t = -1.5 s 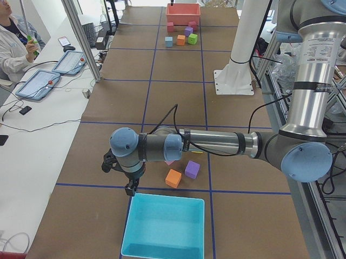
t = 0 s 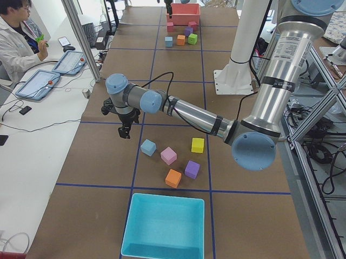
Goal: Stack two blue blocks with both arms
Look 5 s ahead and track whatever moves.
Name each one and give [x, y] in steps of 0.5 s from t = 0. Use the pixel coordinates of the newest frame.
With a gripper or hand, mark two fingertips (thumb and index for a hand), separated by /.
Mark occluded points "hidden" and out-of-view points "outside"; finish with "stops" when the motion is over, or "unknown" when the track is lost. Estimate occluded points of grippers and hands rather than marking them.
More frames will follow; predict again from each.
hand on the right: outside outside outside outside [41, 38]/[39, 34] [52, 41]/[55, 36] [60, 42]/[69, 38] [60, 41]/[69, 38] [60, 41]/[70, 39] [61, 42]/[71, 39] outside
robot's left gripper: [128, 137]/[137, 123] [128, 135]/[137, 123] [125, 142]/[135, 130] [128, 148]/[137, 136] [133, 150]/[142, 138] stops
robot's right gripper: [169, 19]/[167, 14] [165, 28]/[164, 23] [163, 34]/[163, 29] [164, 36]/[164, 30] [165, 39]/[165, 33] [165, 42]/[166, 36] [167, 42]/[167, 36] [168, 44]/[168, 38] stops

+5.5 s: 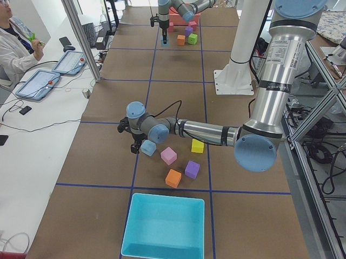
light blue block: [165, 42] [167, 51] [168, 56] [170, 60] [171, 63] [172, 67] [173, 72] [173, 78] stops
light blue block: [148, 147] [149, 148] [150, 147] [151, 145] [152, 144] [152, 142] [151, 134] [150, 126] [151, 113] [154, 95] [158, 84]
hand on the left: [36, 41]/[41, 43] [36, 40]/[41, 41] [40, 41]/[45, 42] [44, 42]/[49, 43] [47, 43]/[53, 44] stops
robot's left gripper: [138, 152]/[145, 140] [141, 153]/[148, 141] [145, 151]/[151, 140] [147, 147]/[154, 135] [148, 149]/[154, 138] [149, 146]/[153, 138] [149, 137]/[151, 130] [149, 128]/[151, 121] [147, 116]/[148, 109] [150, 97]/[151, 91] [158, 85]/[159, 79]
robot's right gripper: [164, 45]/[164, 41] [167, 56]/[167, 52] [169, 63]/[170, 58] [170, 64]/[171, 60] [171, 66]/[171, 61] [171, 71]/[172, 67] [172, 76]/[173, 72] [172, 78]/[173, 73] [170, 77]/[171, 69] [162, 64]/[164, 58] [155, 51]/[157, 45]

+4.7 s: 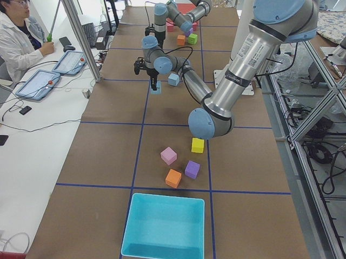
light blue block: [156, 87] [159, 81] [163, 75] [168, 73] [170, 72] [172, 72] stops
robot's left gripper: [154, 91]/[155, 85] [159, 81]/[160, 76] [164, 76]/[164, 71] [168, 75]/[168, 70] [170, 75]/[171, 69] [172, 75]/[172, 70] [171, 76]/[172, 67] [167, 73]/[168, 64] [148, 77]/[152, 68] [129, 95]/[137, 84] [115, 125]/[127, 113]
robot's right gripper: [159, 58]/[161, 52] [154, 49]/[155, 43] [153, 48]/[154, 42] [153, 48]/[154, 42] [153, 48]/[154, 42] [153, 48]/[154, 42] [154, 49]/[155, 43] [153, 47]/[154, 41] [152, 31]/[152, 25] [156, 14]/[156, 9] [159, 5]/[160, 0]

